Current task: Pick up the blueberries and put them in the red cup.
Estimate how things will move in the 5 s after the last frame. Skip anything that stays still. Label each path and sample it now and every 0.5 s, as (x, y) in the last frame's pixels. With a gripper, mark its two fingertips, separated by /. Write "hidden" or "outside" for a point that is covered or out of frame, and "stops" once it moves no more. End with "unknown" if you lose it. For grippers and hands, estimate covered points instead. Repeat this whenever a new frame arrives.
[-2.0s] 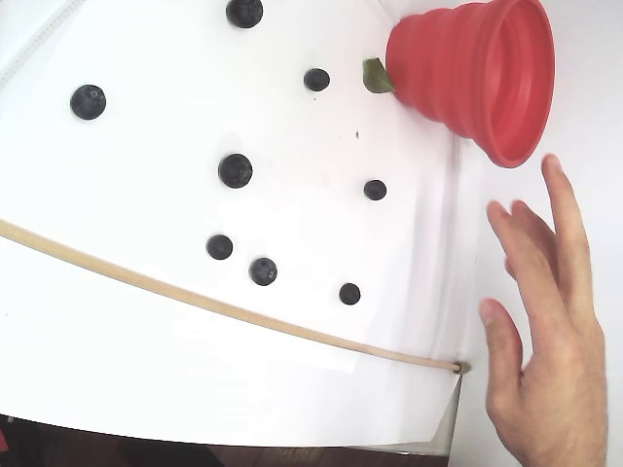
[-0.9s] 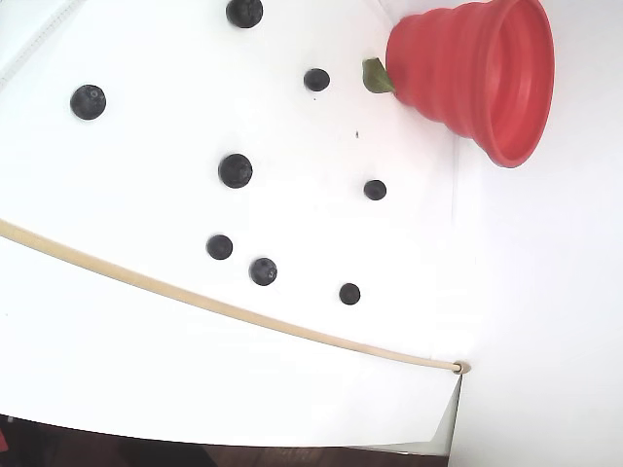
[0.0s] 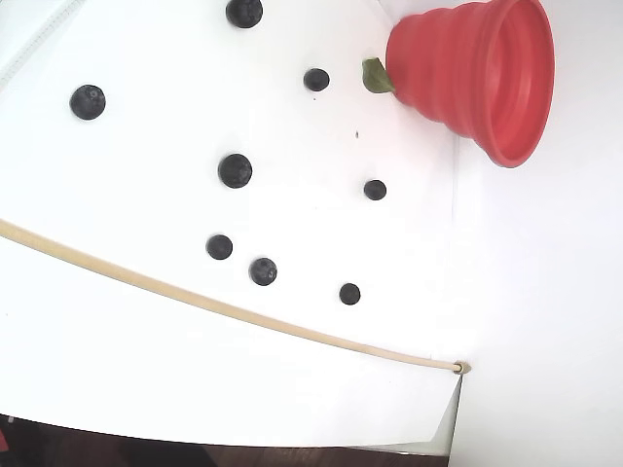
black gripper with pink tips: outside outside outside outside outside outside outside (503, 441)/(536, 463) (472, 403)/(509, 437) (416, 372)/(465, 401) (381, 351)/(433, 376)

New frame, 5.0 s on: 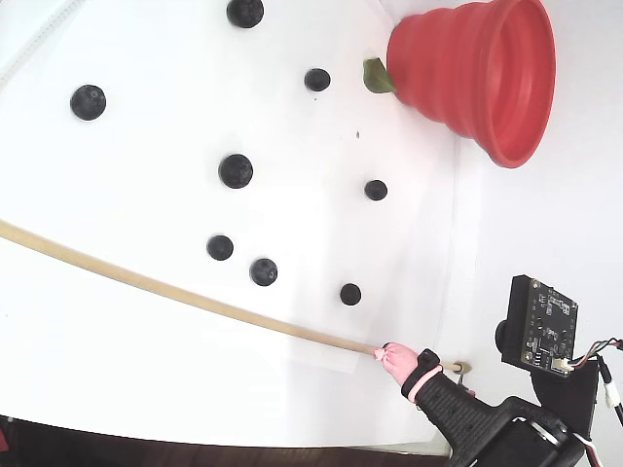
black gripper with pink tips: (381, 351)/(433, 376) (340, 336)/(395, 356) (304, 319)/(358, 334) (282, 297)/(332, 310) (259, 274)/(309, 287) (248, 269)/(295, 281) (239, 259)/(283, 272) (231, 262)/(273, 272) (232, 262)/(272, 270) (273, 264)/(311, 273) (323, 270)/(361, 280)

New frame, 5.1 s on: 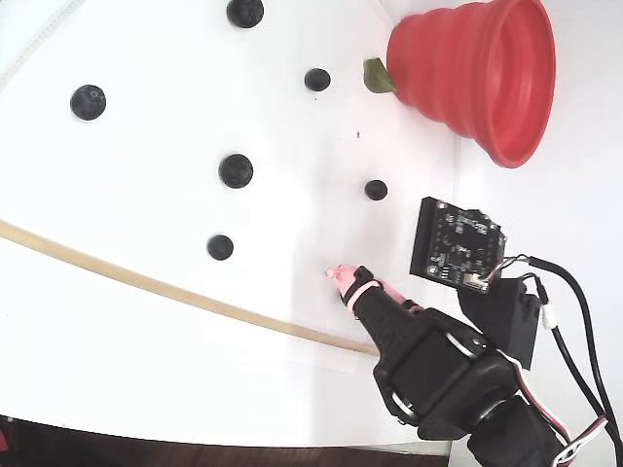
black gripper with pink tips: (333, 271)/(371, 282) (390, 260)/(427, 274) (421, 247)/(455, 264) (477, 210)/(505, 232) (494, 180)/(518, 204) (519, 159)/(540, 188) (528, 138)/(547, 169) (538, 118)/(554, 151) (534, 117)/(550, 152) (536, 122)/(553, 160) (539, 147)/(559, 184)

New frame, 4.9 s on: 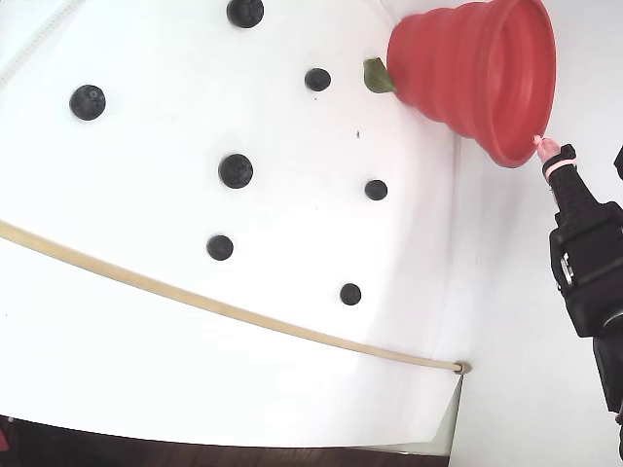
black gripper with pink tips: (540, 140)/(560, 177) (533, 177)/(554, 214) (520, 206)/(543, 241) (498, 230)/(524, 262) (474, 238)/(502, 266) (449, 233)/(478, 259) (424, 225)/(454, 247) (404, 212)/(434, 232) (390, 203)/(420, 221) (381, 192)/(410, 210) (366, 183)/(395, 203)

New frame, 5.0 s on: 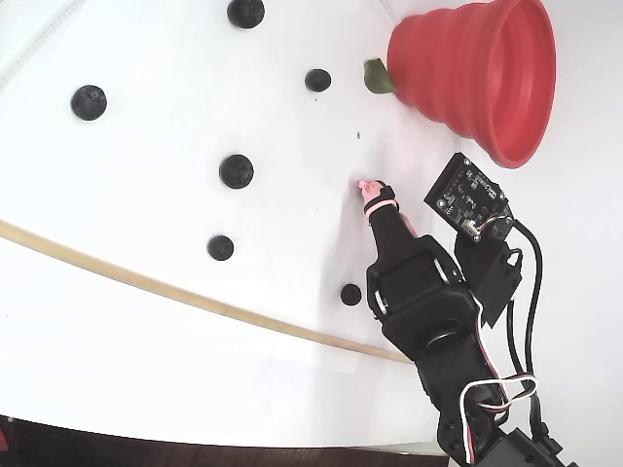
black gripper with pink tips: (366, 183)/(395, 203) (367, 172)/(395, 194) (361, 169)/(390, 191) (362, 165)/(391, 187) (360, 168)/(387, 187) (361, 169)/(386, 186) (359, 176)/(383, 194) (357, 193)/(382, 208) (376, 197)/(401, 212) (404, 194)/(430, 211) (429, 188)/(456, 207)

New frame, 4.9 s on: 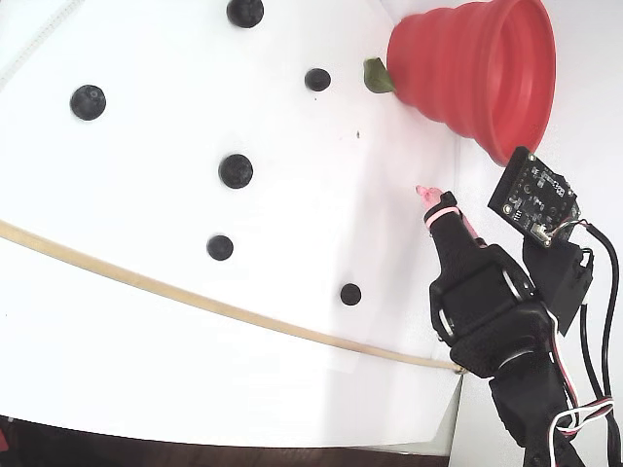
black gripper with pink tips: (424, 190)/(452, 208) (447, 183)/(474, 204) (487, 164)/(510, 192) (532, 144)/(550, 176) (531, 132)/(549, 163) (531, 121)/(550, 156) (518, 118)/(540, 154) (523, 110)/(546, 149) (492, 108)/(522, 146) (449, 109)/(485, 143) (415, 108)/(455, 138)

